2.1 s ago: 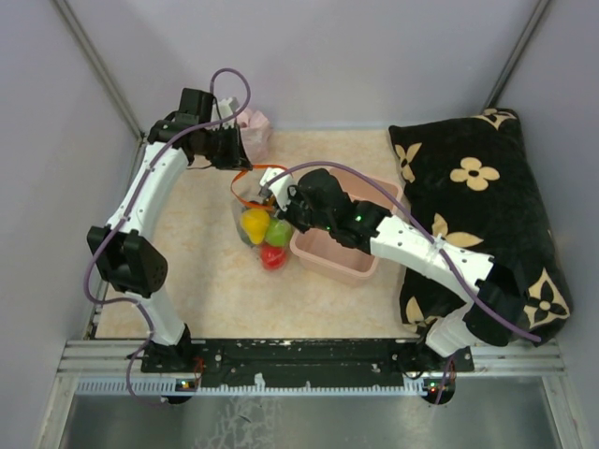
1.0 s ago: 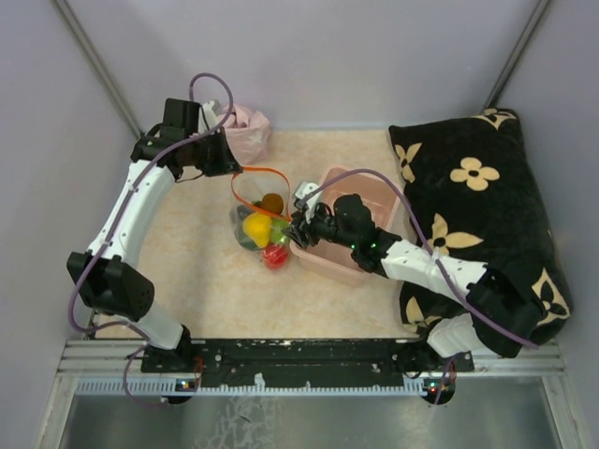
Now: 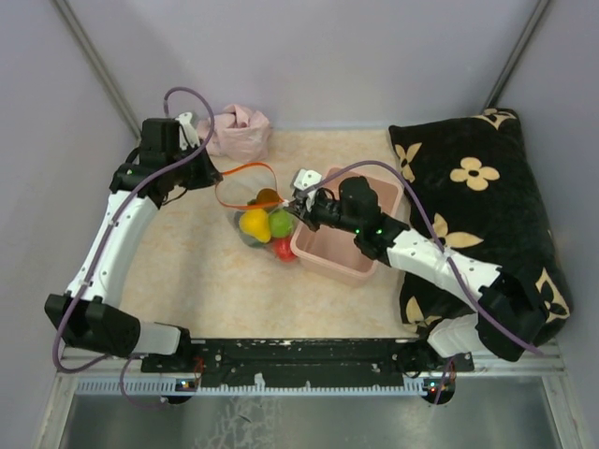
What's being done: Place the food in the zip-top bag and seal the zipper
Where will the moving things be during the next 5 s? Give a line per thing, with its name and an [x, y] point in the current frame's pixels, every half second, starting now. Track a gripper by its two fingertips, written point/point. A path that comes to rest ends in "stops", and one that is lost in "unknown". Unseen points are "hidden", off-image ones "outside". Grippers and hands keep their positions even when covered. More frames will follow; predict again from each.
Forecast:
clear zip-top bag with orange zipper, filled with toy fruit: [260, 212] [262, 217] [265, 223] [267, 228] stops
robot's left gripper: [219, 177]/[221, 177] [211, 152]/[229, 162] [261, 179]/[266, 202] [292, 204]/[291, 224] [290, 214]/[289, 227] [289, 221]/[289, 223] [282, 220]/[282, 222] [281, 219]/[281, 222] [281, 218]/[281, 220] [276, 215]/[276, 217] [274, 214]/[274, 216]
robot's right gripper: [284, 206]/[284, 206] [281, 205]/[281, 205] [288, 220]/[288, 219] [288, 222]/[288, 221] [287, 223]/[287, 223] [287, 224]/[287, 223] [288, 225]/[288, 224] [285, 224]/[285, 216] [282, 218]/[282, 217] [298, 211]/[298, 211] [292, 220]/[294, 207]

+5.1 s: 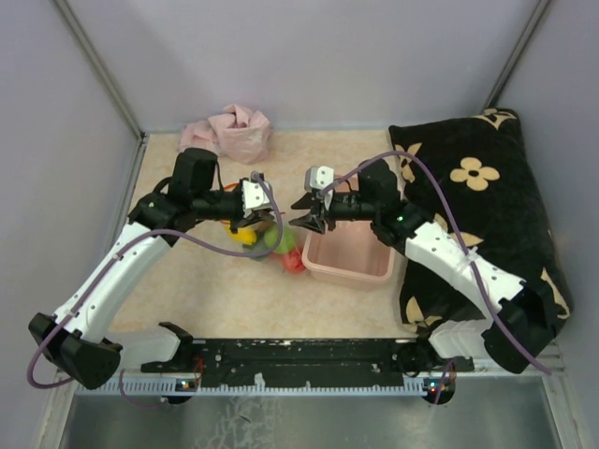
clear zip-top bag with orange zipper, filled with toy fruit: [266, 231] [266, 232] [266, 236] [267, 241] [268, 241] [268, 239] [268, 236] [271, 233] [274, 228] [271, 238] [264, 262]
robot's left gripper: [274, 214]/[274, 217] [276, 216]/[276, 218] [276, 215]/[276, 217] [272, 215]/[272, 217] [271, 216]/[272, 218] [270, 214]/[270, 216] [260, 211]/[260, 213] [244, 214]/[244, 215] [219, 218]/[220, 219] [199, 224]/[199, 224] [189, 212]/[211, 230]
robot's right gripper: [289, 221]/[290, 208] [277, 215]/[277, 213] [291, 212]/[291, 211] [297, 213]/[298, 207] [276, 222]/[276, 208] [279, 214]/[279, 214] [299, 207]/[299, 207] [305, 203]/[305, 203] [309, 191]/[309, 191] [309, 190]/[309, 190] [309, 218]/[315, 207]

